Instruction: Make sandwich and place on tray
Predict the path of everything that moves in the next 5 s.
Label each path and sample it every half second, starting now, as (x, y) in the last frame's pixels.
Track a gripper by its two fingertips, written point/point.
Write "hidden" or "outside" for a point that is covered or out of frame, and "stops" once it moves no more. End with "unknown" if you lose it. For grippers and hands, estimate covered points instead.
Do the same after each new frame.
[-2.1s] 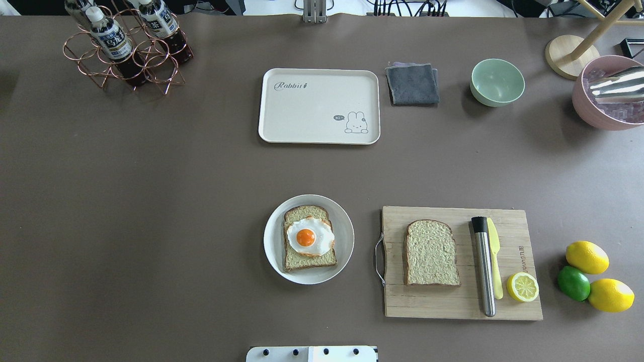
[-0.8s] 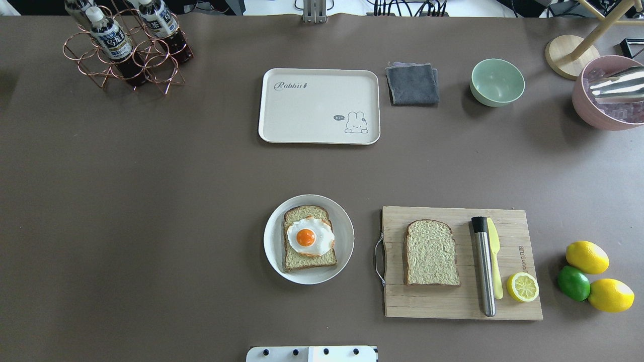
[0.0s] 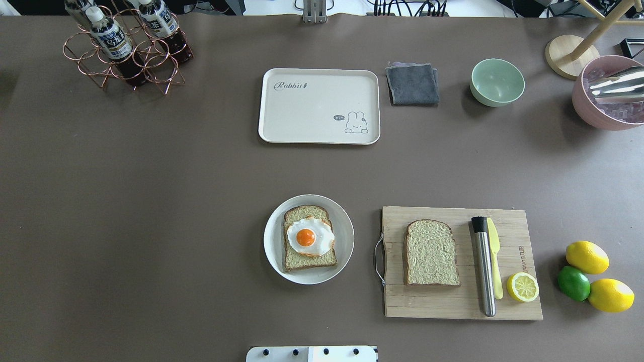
robot's left gripper: outside outside outside outside outside outside outside outside outside outside (24, 91)/(57, 106)
robot's right gripper: outside outside outside outside outside outside outside outside outside (643, 125)/outside (594, 129)/(628, 138)

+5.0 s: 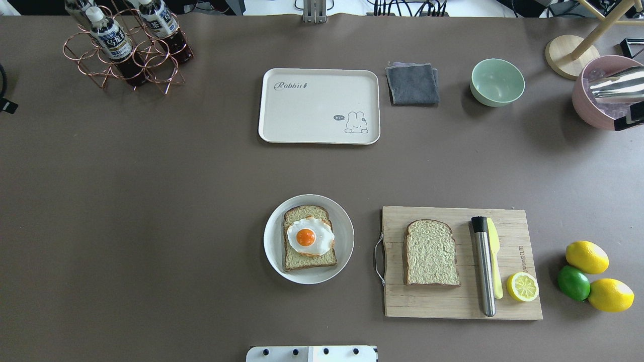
robot's left gripper: (28, 91)/(61, 105) (63, 90)/(94, 102) (75, 104)/(104, 115) (74, 108)/(103, 119) (73, 110)/(102, 121) stops
robot's right gripper: (589, 129)/(624, 139) (520, 149)/(552, 161) (464, 181)/(496, 192) (435, 218)/(468, 226) (434, 240)/(462, 245) (438, 251)/(466, 255) (442, 255)/(467, 259) (444, 255)/(466, 258) (448, 257)/(458, 258) (451, 258)/(460, 259) (453, 253)/(455, 254)

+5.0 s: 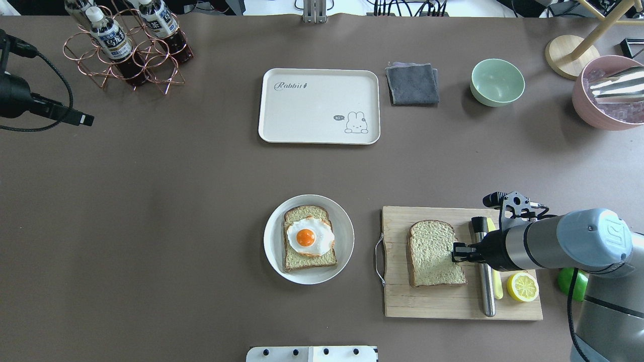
plain bread slice: (437, 253) (416, 231) (386, 219) (338, 228) (308, 223) (304, 222) (305, 224) (304, 231) stops
robot's right gripper: (453, 252)/(454, 252) (442, 236)/(444, 236) (410, 221)/(411, 222) (357, 232)/(358, 232) (330, 227)/(331, 227) (325, 225)/(326, 225) (324, 230)/(326, 230) (326, 237)/(327, 237) (325, 240)/(329, 241) (316, 229)/(338, 238) (323, 210)/(353, 224)

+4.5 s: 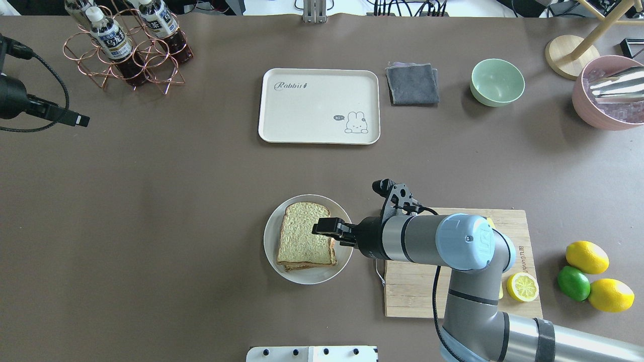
robot's left gripper: (65, 111)/(93, 122) (64, 111)/(93, 122) (84, 112)/(113, 118) (188, 138)/(217, 139) (252, 176)/(282, 175) (241, 184)/(273, 181) (243, 193)/(275, 192) (256, 212)/(280, 213) (260, 220)/(273, 220) (265, 229)/(277, 230) (271, 240)/(283, 242)
robot's right gripper: (316, 228)/(339, 238) (324, 209)/(354, 224) (361, 174)/(393, 191) (406, 153)/(437, 173) (475, 146)/(510, 160) (538, 162)/(578, 168) (605, 163)/outside (643, 164)/outside stops

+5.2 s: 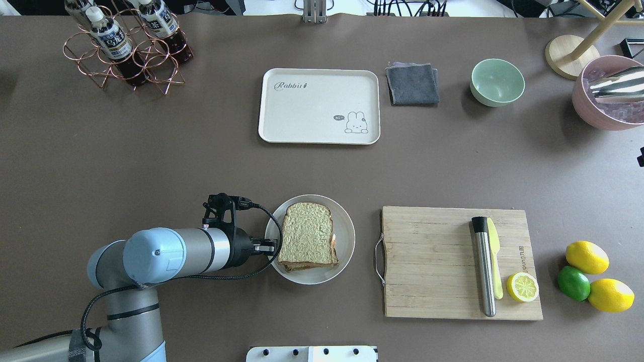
plain bread slice: (307, 234) (314, 236) (320, 237) (327, 224) (331, 197) (339, 143) (331, 108) (321, 83) (322, 84) (324, 90) (325, 96)
round white plate: (310, 239) (317, 242) (324, 244) (332, 231) (337, 205) (342, 150) (334, 115) (322, 88) (322, 88) (324, 95) (325, 102)
egg-topped bread slice: (310, 239) (316, 241) (322, 243) (331, 230) (336, 205) (343, 151) (335, 116) (323, 91) (324, 91) (326, 97) (327, 103)
fried egg: (311, 236) (318, 239) (325, 241) (333, 227) (337, 201) (343, 147) hidden hidden hidden hidden hidden
robot's left gripper: (275, 242)/(279, 242) (280, 242)/(282, 242) (286, 236)/(288, 236) (296, 219)/(298, 219) (306, 200)/(307, 199) (307, 158)/(308, 157) (299, 124)/(300, 122) (292, 106)/(293, 105) (296, 112)/(297, 111) (298, 118)/(300, 117) (293, 121)/(302, 114)

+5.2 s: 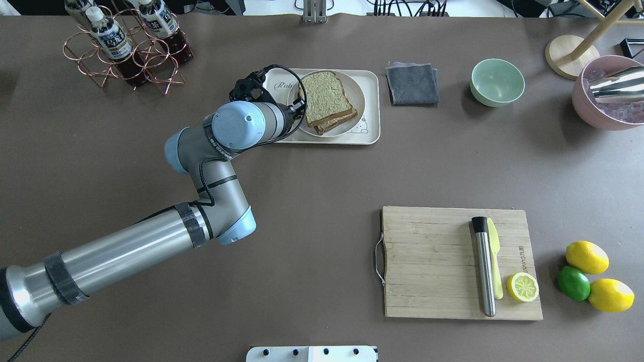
robot's left gripper: (291, 121)/(303, 112) (281, 110)/(306, 89) (252, 108)/(280, 89) (180, 106)/(217, 99) (84, 86)/(123, 87) (8, 74)/(47, 85) outside/(9, 104) outside outside outside outside

